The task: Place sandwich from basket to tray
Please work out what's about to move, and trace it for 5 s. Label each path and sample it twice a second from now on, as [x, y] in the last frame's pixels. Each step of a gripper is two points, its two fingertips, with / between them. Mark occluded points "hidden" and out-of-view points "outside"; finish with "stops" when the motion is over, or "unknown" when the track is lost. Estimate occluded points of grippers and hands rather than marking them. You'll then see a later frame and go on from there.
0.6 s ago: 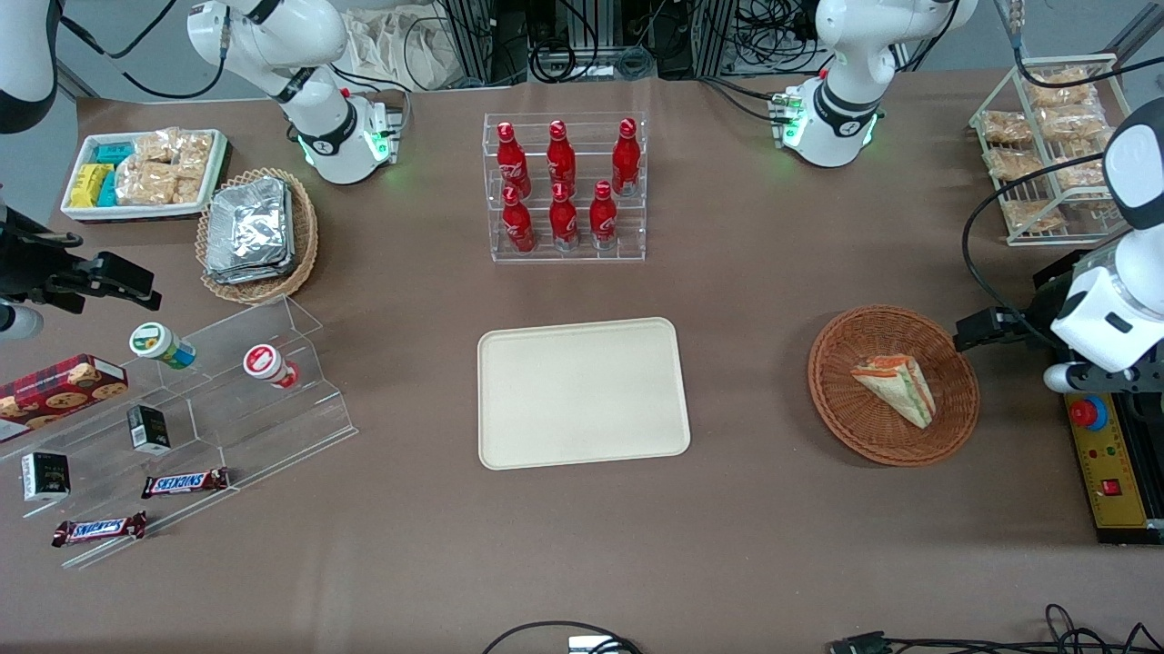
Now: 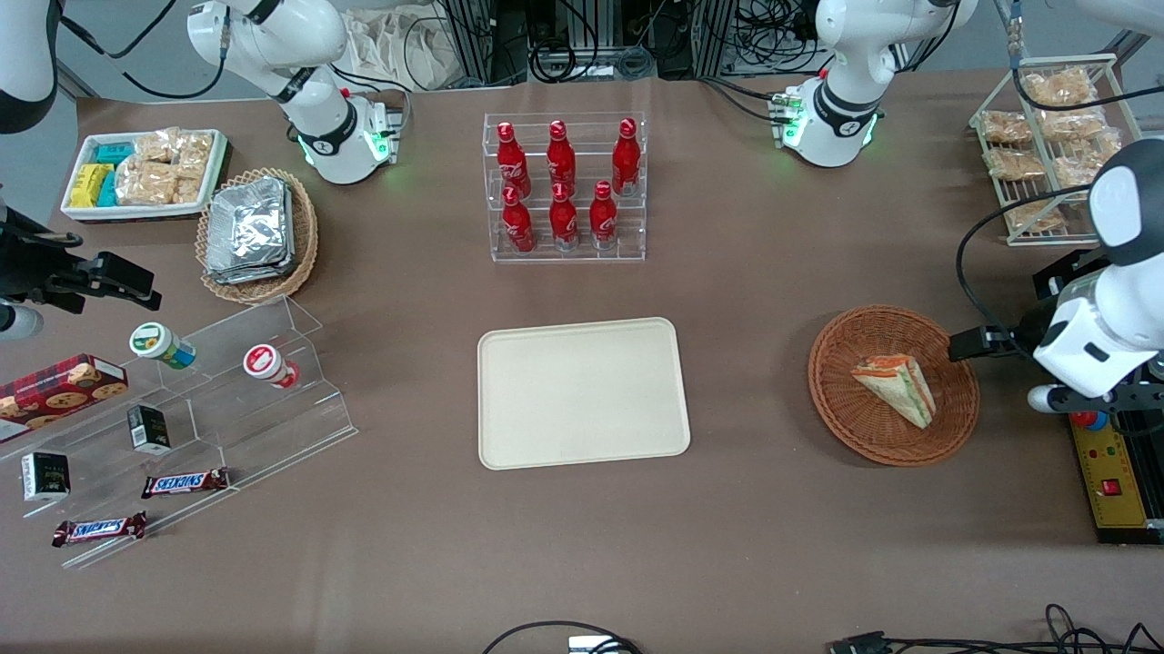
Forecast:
wrapped triangular sandwich: [897, 387] [897, 387] [897, 387] [897, 387] [897, 387] [901, 386] [909, 384] [835, 386] [698, 389] hidden hidden
gripper: [955, 354]/[1019, 350] [932, 384]/[975, 352] [911, 381]/[945, 348] [910, 388]/[939, 353] [899, 387]/[927, 352] [890, 381]/[907, 358] [908, 373]/[919, 360] [837, 374]/[846, 368] [683, 367]/[694, 364] [642, 376]/[651, 374] [634, 379]/[663, 375]

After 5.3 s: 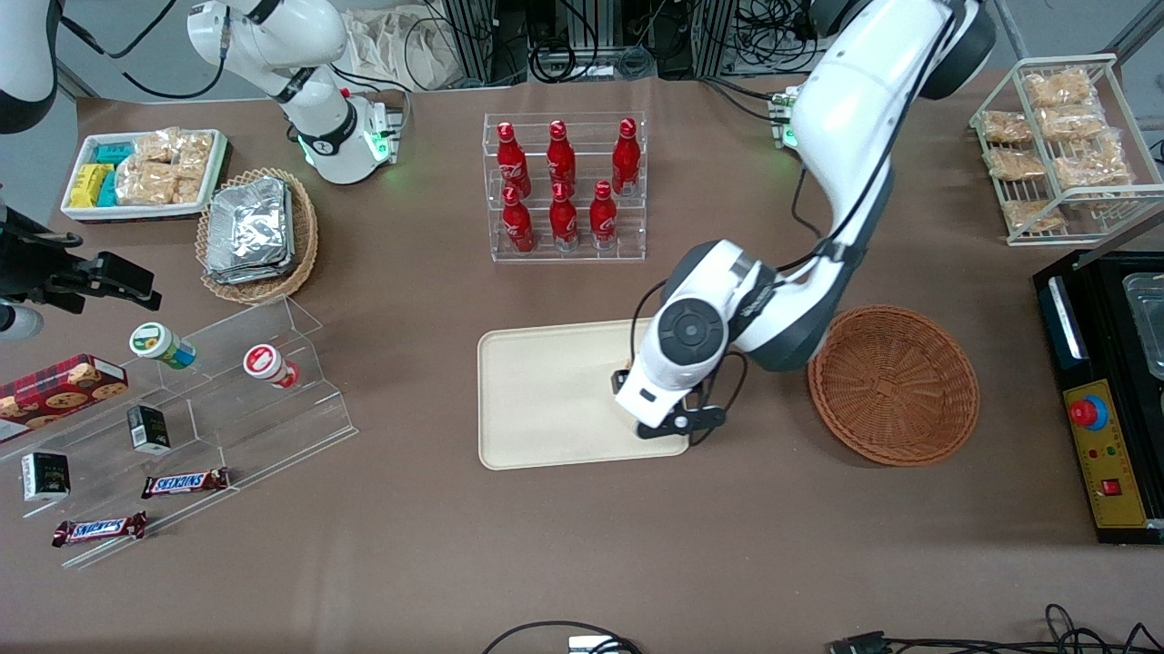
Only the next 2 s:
gripper: [635, 388]/[685, 379] [714, 369]/[769, 354] [807, 355]/[866, 343] [868, 365]/[929, 347] [897, 370]/[958, 352]

